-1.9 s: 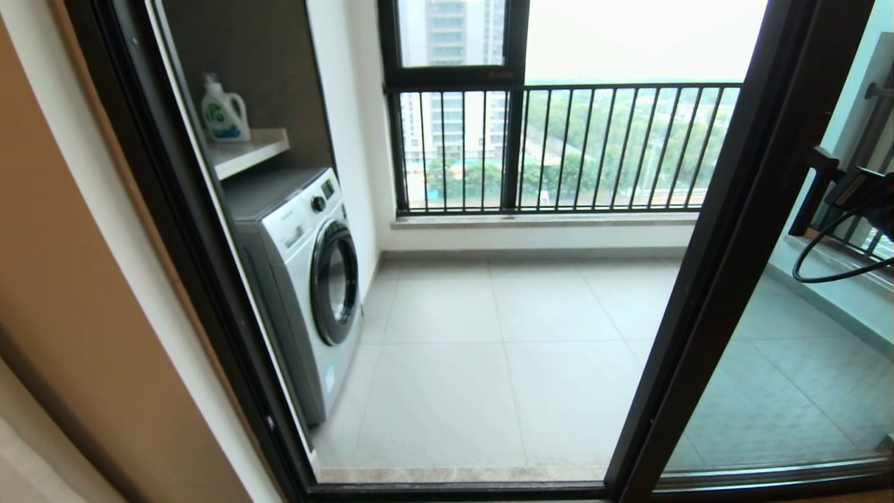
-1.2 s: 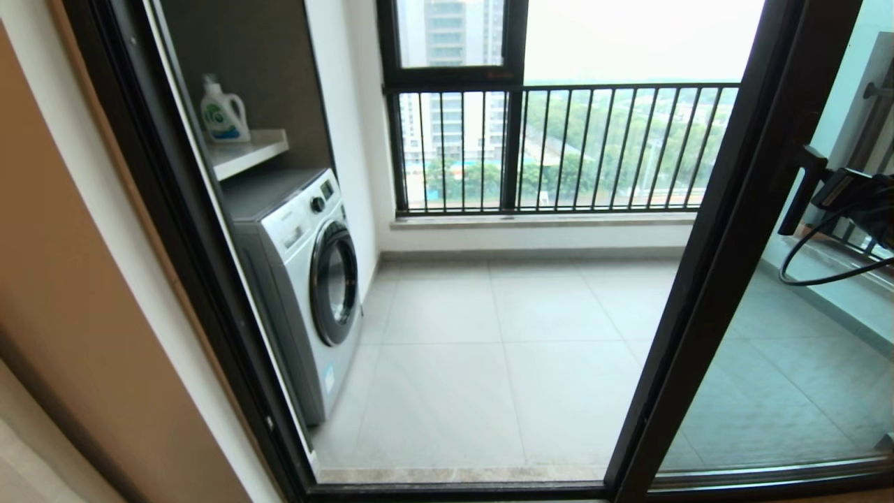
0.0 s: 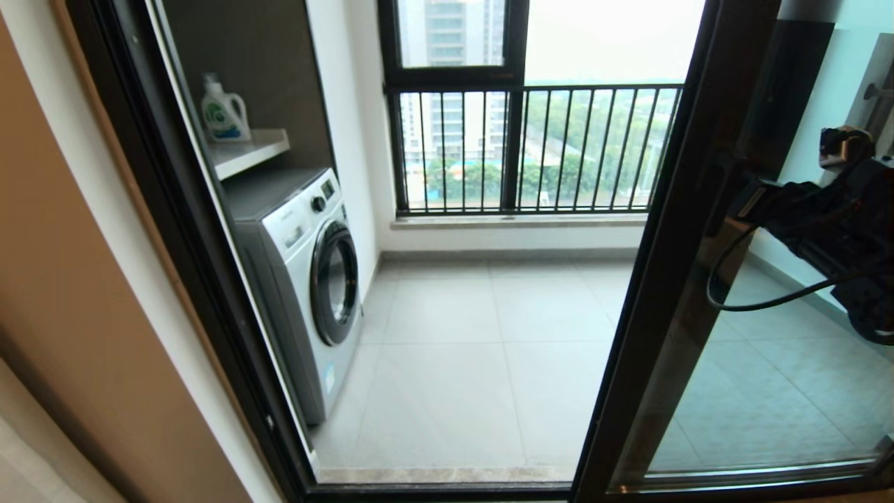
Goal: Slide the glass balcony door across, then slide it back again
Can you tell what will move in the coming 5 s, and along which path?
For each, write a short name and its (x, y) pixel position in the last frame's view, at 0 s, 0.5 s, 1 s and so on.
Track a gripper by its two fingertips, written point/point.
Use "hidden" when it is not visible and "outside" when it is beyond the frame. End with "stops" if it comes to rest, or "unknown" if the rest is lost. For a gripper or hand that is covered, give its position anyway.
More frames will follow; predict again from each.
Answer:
sliding glass door: (765, 268) (744, 265) (729, 263) (725, 261) (725, 261) (725, 261) (724, 261) (717, 259) (708, 255) (692, 249) (675, 245)
robot's right gripper: (702, 168)/(704, 168) (668, 178)/(670, 178) (667, 177)/(669, 177) (661, 171)/(663, 171) (647, 152)/(649, 152) (630, 157)/(632, 157) (607, 157)/(609, 157) (581, 160)/(583, 160) (556, 162)/(557, 162) (526, 161)/(528, 161) (484, 162)/(486, 162)

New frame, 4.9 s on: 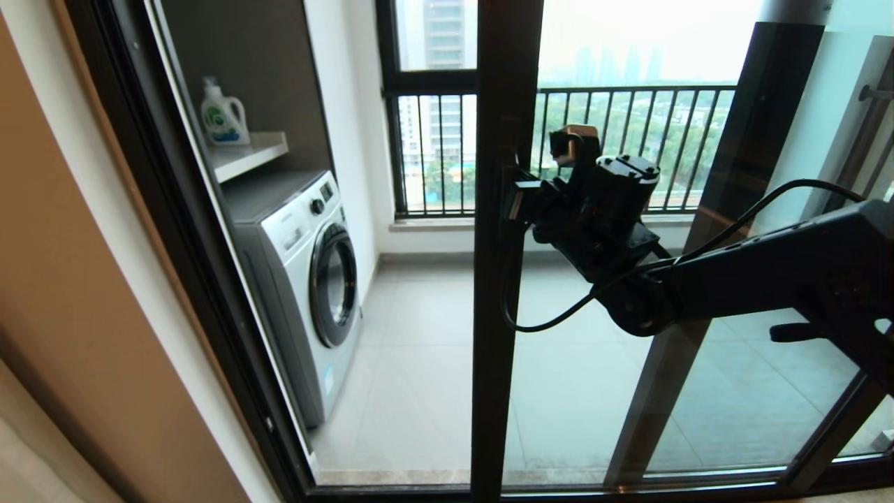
sliding glass door: (677, 246) (660, 242) (653, 240) (646, 238) stops
robot's right gripper: (489, 161)/(491, 161) (460, 171)/(462, 171) (463, 164)/(465, 164) (500, 174)/(502, 174) (705, 171)/(708, 171) outside outside outside outside stops

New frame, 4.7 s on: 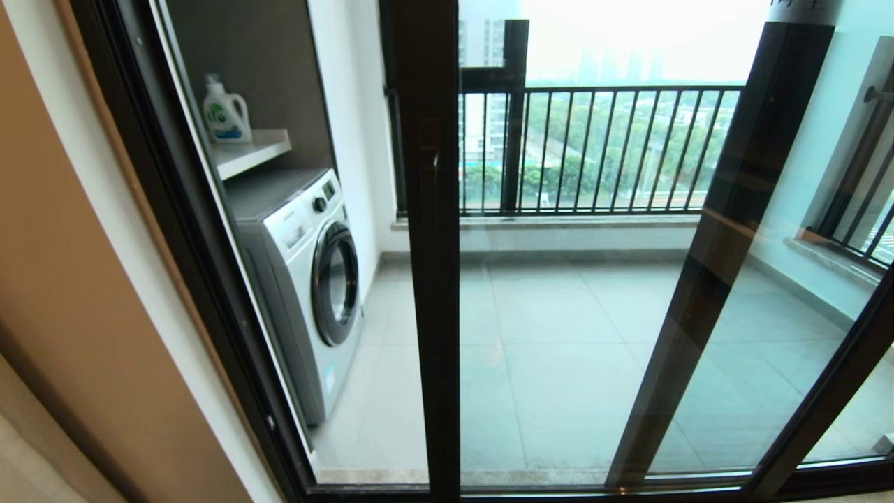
robot's left gripper: outside outside (159, 254)/(162, 254) (327, 170)/(329, 171) (429, 147)/(431, 147) (497, 135)/(499, 136) (509, 170)/(512, 171) (496, 154)/(498, 155) (469, 155)/(471, 155) (445, 154)/(447, 155) (424, 153)/(426, 153)

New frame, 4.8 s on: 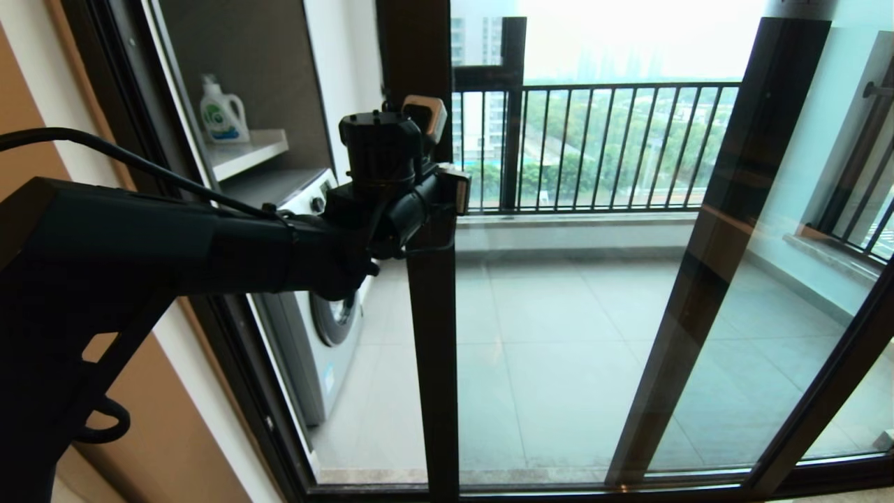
sliding glass door: (637, 235) (622, 231) (608, 228) (590, 225) (576, 224) (569, 222) (555, 221) (534, 219) (510, 218) (491, 218) (478, 218)
robot's left gripper: (429, 152)/(431, 153) (414, 155)/(416, 155) (390, 158)/(392, 159) (357, 156)/(359, 156) (337, 152)/(339, 152) (311, 154)/(313, 154) (288, 158)/(290, 158) (259, 166)/(262, 166) (219, 167)/(221, 167) (194, 170)/(196, 170) (169, 171)/(171, 172)

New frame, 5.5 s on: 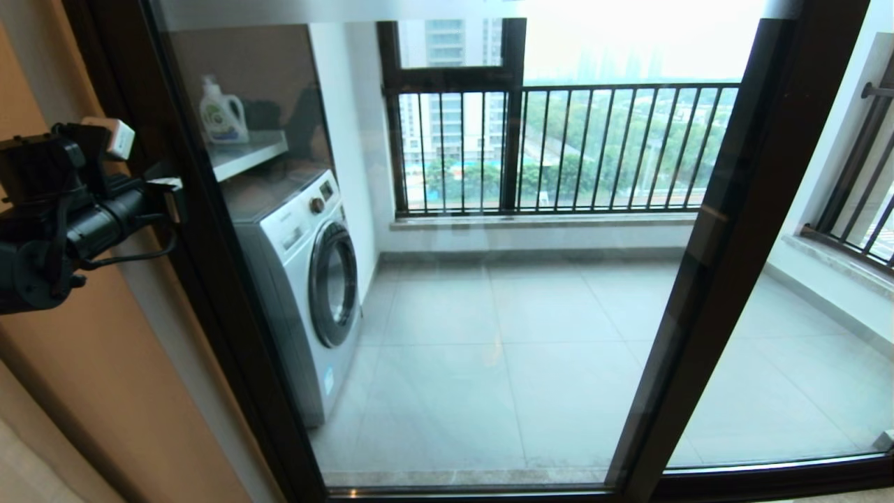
robot's left gripper: (152, 174)/(155, 174) (159, 166)/(161, 166) (201, 170)/(203, 171) (160, 200)/(163, 200) (124, 212)/(126, 212) (114, 258)/(117, 258) (71, 337)/(73, 336) (31, 411)/(33, 412) outside outside outside

